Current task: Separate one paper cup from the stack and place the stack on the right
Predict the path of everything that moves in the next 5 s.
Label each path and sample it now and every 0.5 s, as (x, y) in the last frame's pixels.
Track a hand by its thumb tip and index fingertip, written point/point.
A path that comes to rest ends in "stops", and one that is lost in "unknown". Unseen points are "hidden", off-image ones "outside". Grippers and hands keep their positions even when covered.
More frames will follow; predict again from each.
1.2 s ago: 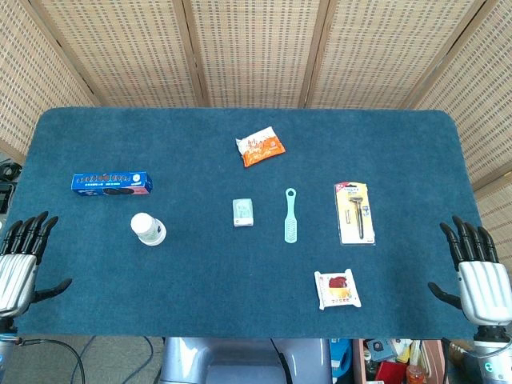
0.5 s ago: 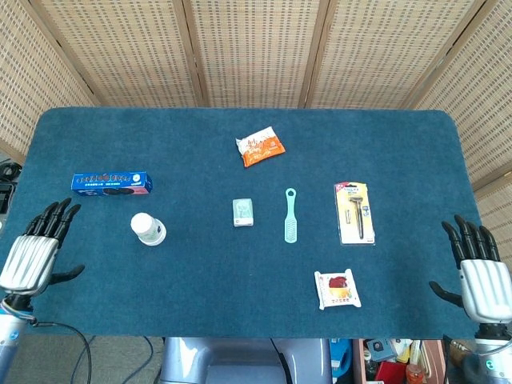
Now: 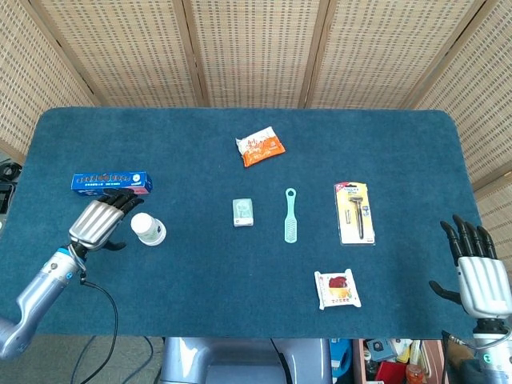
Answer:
single white paper cup: (147, 228) (147, 228) (146, 227) (148, 218) (181, 207) (234, 209) (285, 215) (295, 218) stops
stack of white paper cups: (149, 230) (149, 230) (148, 228) (152, 219) (187, 209) (241, 211) (292, 217) (301, 220) stops
left robot hand: (126, 245)/(143, 200) (139, 240)/(154, 207) (138, 236)/(149, 211) (140, 228)/(145, 202) (172, 219)/(171, 193) (225, 220)/(223, 194) (275, 224)/(274, 198) (284, 226)/(284, 200) stops
right robot hand: (430, 282)/(442, 222) (429, 281)/(442, 222) (430, 281)/(443, 222) (428, 280)/(441, 220) (411, 266)/(412, 216) (380, 251)/(372, 215) (348, 238)/(333, 215) (326, 236)/(308, 217) (320, 235)/(303, 216) stops

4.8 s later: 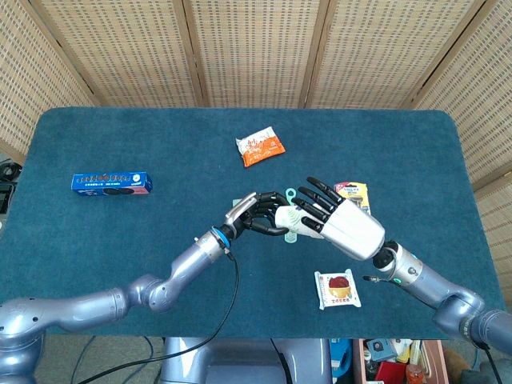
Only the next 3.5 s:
single white paper cup: (296, 220) (291, 217) (261, 201) (203, 195) (153, 205) (147, 220) stops
stack of white paper cups: (303, 222) (307, 222) (331, 230) (346, 241) hidden hidden hidden (340, 250)
left robot hand: (288, 230)/(287, 204) (283, 227)/(282, 202) (252, 210)/(250, 187) (194, 202)/(196, 178) (141, 211)/(154, 185) (136, 224)/(150, 189) (116, 226)/(119, 171) (85, 232)/(72, 172)
right robot hand: (317, 235)/(302, 219) (319, 236)/(306, 221) (344, 242)/(330, 222) (346, 248)/(332, 234) (328, 262)/(314, 246) (325, 260)/(304, 242) (354, 254)/(334, 220) (399, 250)/(391, 195)

